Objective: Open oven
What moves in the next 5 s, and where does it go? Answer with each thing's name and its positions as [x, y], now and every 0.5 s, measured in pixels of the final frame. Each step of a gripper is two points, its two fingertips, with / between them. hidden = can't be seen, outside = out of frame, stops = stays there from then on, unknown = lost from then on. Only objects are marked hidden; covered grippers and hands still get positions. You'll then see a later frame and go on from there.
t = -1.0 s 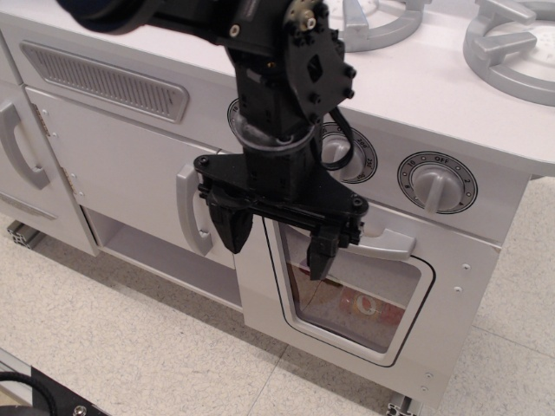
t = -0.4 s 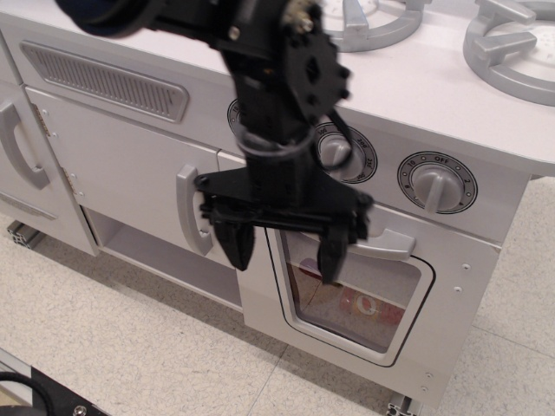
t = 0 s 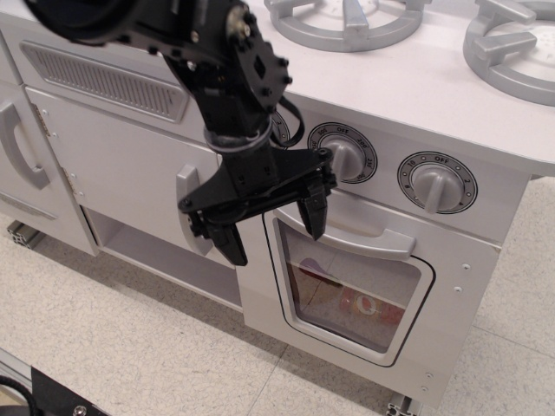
white oven door with window and gray handle: [352, 280] [352, 280] [352, 280] [351, 282] [346, 294] [340, 316] [340, 316] [339, 318] [339, 321] [390, 342] [474, 345]
black robot gripper: [242, 264]/[317, 239] [259, 261]/[310, 216] [269, 263]/[313, 214] [279, 275]/[324, 227] [258, 292]/[313, 249] [213, 287]/[286, 266] [225, 228]/[304, 229] [213, 237]/[287, 237] [200, 245]/[271, 244] [255, 331]/[331, 322] [327, 409]/[412, 400]

